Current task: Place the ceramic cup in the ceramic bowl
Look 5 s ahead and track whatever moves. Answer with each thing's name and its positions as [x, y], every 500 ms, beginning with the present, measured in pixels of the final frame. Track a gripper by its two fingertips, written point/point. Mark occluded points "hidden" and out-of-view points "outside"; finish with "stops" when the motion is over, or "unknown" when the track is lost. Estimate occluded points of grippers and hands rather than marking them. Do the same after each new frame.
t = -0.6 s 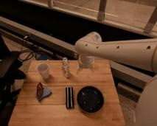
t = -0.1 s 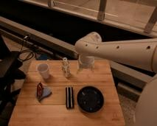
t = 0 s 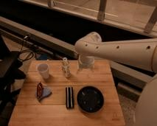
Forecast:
robot's right gripper: [78, 73]/[93, 71] [78, 73]/[93, 71] [78, 73]/[93, 71] [77, 72]/[92, 71] [74, 71]/[89, 68] [72, 69]/[87, 67] [63, 67]/[78, 64] [56, 66]/[71, 62] [51, 68]/[66, 64] [34, 71]/[50, 68] [31, 70]/[43, 68]

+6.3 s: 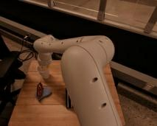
white cup: [44, 71] [47, 71] [44, 74] [43, 73] [44, 74] [45, 74] [46, 75] [46, 74] [44, 73] [45, 69] [48, 66]
robot's right gripper: [38, 71]/[51, 69] [41, 67]/[56, 66] [40, 64]/[56, 63] [41, 67]/[57, 65] [43, 68]/[59, 68] [44, 70]/[59, 70] [45, 72]/[59, 72] [47, 75]/[54, 75] [49, 71]/[51, 71] [50, 66]/[51, 66] [57, 65]/[58, 65]

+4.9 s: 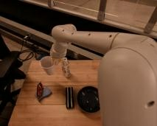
white cup: [47, 65] [52, 67] [57, 68] [62, 69] [66, 71] [71, 72] [75, 74] [79, 78] [86, 85] [89, 91] [93, 97]
robot's right gripper: [55, 64]/[57, 64] [63, 67]/[64, 67] [70, 66]/[72, 66] [77, 68]/[79, 68] [80, 71]/[81, 71] [83, 74]/[85, 74] [85, 76]/[87, 76] [86, 77]/[88, 78] [94, 86]/[97, 87] [93, 90]/[104, 97] [92, 92]/[107, 102]

